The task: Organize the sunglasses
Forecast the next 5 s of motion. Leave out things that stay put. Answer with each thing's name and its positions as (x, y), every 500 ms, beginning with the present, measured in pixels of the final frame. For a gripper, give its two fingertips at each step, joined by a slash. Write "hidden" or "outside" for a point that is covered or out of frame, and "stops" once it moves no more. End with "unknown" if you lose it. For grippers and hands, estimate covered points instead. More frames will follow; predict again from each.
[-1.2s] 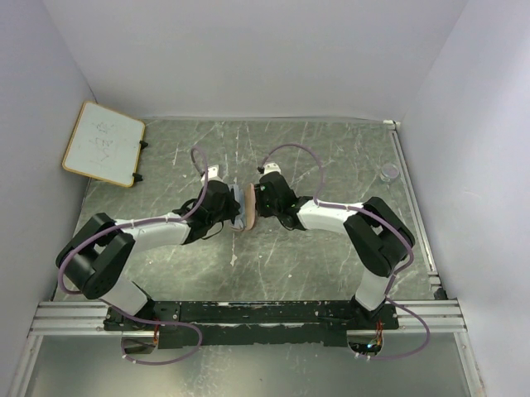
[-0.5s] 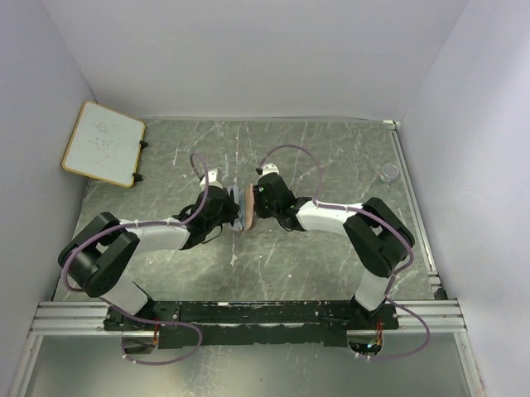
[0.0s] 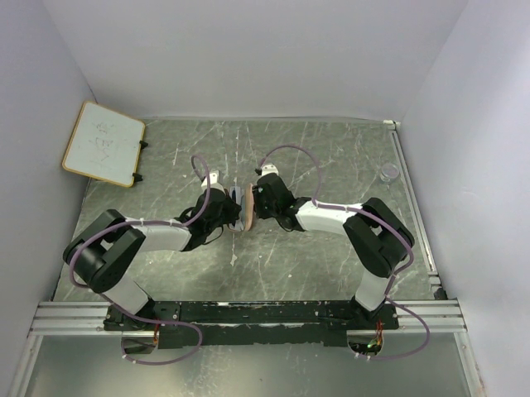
robot's left gripper: (240, 207)/(240, 207) (239, 207)/(239, 207) (238, 207)/(239, 207) (235, 208)/(241, 207) (231, 209)/(240, 208) (220, 200)/(230, 199) (211, 213)/(225, 211) (212, 212)/(224, 210) (210, 204)/(221, 202) (214, 212)/(215, 212) (221, 210)/(221, 210)
robot's right gripper: (255, 209)/(259, 207) (254, 208)/(259, 207) (254, 208)/(259, 207) (254, 208)/(259, 207) (254, 208)/(259, 207) (253, 208)/(258, 206) (250, 204)/(255, 203) (249, 204)/(254, 203) (249, 205)/(253, 204) (249, 205)/(253, 204) (246, 201)/(251, 200)

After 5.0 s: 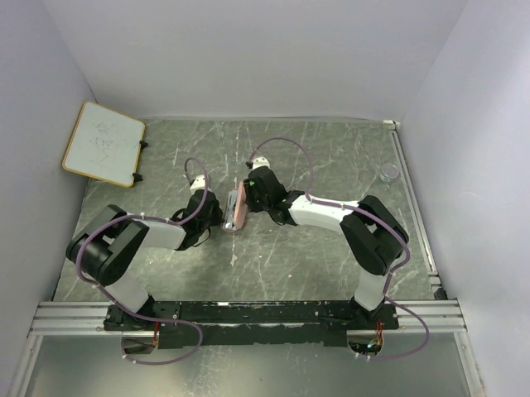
robot's left gripper: (221, 210)/(221, 210) (223, 210)/(223, 210) (223, 210)/(223, 210) (223, 210)/(223, 210) (223, 210)/(223, 210) (222, 209)/(222, 209) (207, 194)/(216, 192) (198, 201)/(209, 199) (192, 203)/(209, 201) (187, 205)/(212, 201) (187, 205)/(212, 201)
robot's right gripper: (247, 202)/(251, 200) (246, 202)/(250, 201) (243, 202)/(248, 201) (238, 202)/(243, 201) (229, 203)/(234, 201) (230, 209)/(234, 208) (234, 202)/(249, 196) (265, 197)/(291, 194) (284, 188)/(311, 190) (288, 190)/(315, 193) (288, 190)/(315, 193)

